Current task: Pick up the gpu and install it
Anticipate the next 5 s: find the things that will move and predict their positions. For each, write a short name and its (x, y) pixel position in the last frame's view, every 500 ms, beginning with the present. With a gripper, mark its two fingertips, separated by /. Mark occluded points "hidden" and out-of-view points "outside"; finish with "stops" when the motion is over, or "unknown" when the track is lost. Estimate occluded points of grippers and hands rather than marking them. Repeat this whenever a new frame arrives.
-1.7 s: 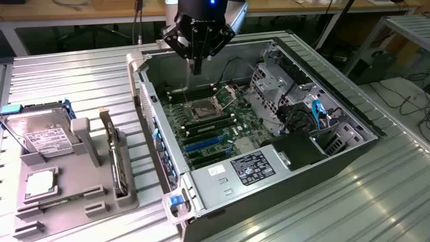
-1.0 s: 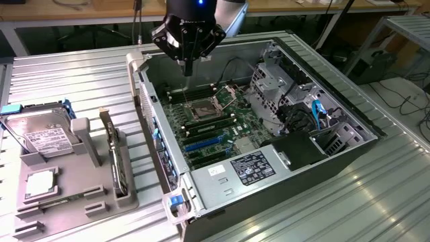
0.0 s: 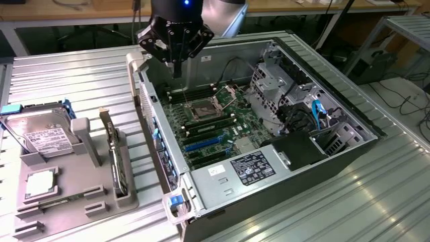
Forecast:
gripper: (175, 75)/(175, 75) (162, 78)/(162, 78) (153, 80)/(152, 80) (152, 81)/(151, 81) (144, 87)/(144, 87) (130, 92)/(130, 92) (122, 97)/(121, 97) (115, 106)/(115, 106) (102, 111)/(101, 111) (92, 114)/(92, 114) (91, 114)/(91, 114)

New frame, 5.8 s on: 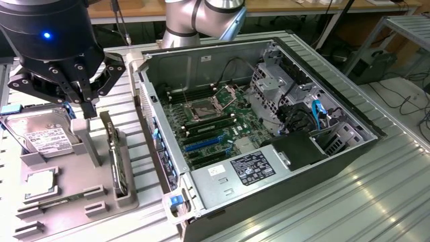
gripper: (91, 114)/(91, 114) (96, 113)/(86, 116) (108, 110)/(73, 117) (116, 118)/(74, 126) (118, 124)/(77, 133) (121, 130)/(81, 139) (123, 137)/(85, 146) (125, 142)/(89, 151) (126, 146)/(91, 156) (128, 151)/(94, 161) (128, 152)/(96, 161)

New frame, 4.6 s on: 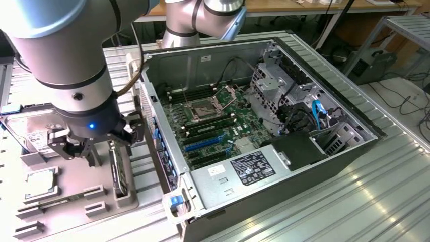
gripper: (128, 153)/(94, 162) (128, 153)/(96, 162) (129, 156)/(97, 165) (132, 159)/(101, 168) (133, 162)/(102, 171) (132, 162)/(103, 171) (127, 165)/(109, 170) (127, 165)/(110, 170) (124, 166)/(115, 169) (124, 166)/(115, 168) (123, 163)/(113, 165)

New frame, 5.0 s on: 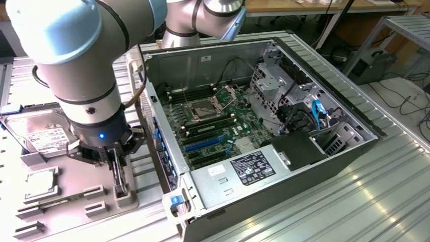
graphics card: (115, 155) (110, 143) (105, 131) (101, 121) (97, 111) (94, 104) (93, 97) (99, 92) (105, 88) (115, 84) (140, 80)
gripper: (123, 163)/(113, 165) (119, 151)/(109, 153) (114, 137)/(103, 139) (110, 124)/(98, 126) (106, 111)/(93, 114) (102, 99)/(88, 101) (102, 98)/(88, 100) (100, 91)/(85, 93) (101, 89)/(86, 91) (130, 84)/(117, 86) (155, 80)/(142, 82)

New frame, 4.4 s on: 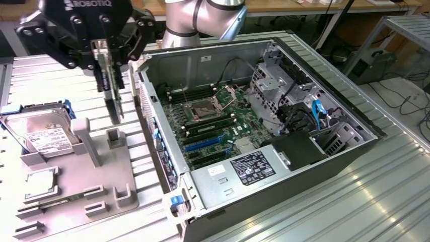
graphics card: (110, 85) (135, 80) (161, 76) (187, 72) (213, 67) (227, 65) (238, 63) (245, 61) (246, 61) (249, 60) (253, 59)
gripper: (122, 85)/(109, 87) (151, 80)/(138, 83) (171, 77)/(159, 79) (196, 73)/(185, 75) (218, 69)/(208, 71) (232, 67)/(222, 68) (243, 65)/(234, 67) (248, 64)/(239, 66) (249, 64)/(240, 66) (254, 63)/(246, 65) (256, 62)/(247, 64)

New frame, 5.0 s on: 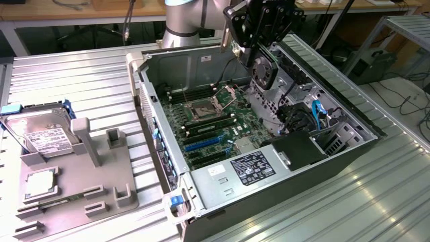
graphics card: (253, 59) (253, 59) (252, 58) (252, 57) (250, 56) (249, 54) (247, 53) (246, 53) stops

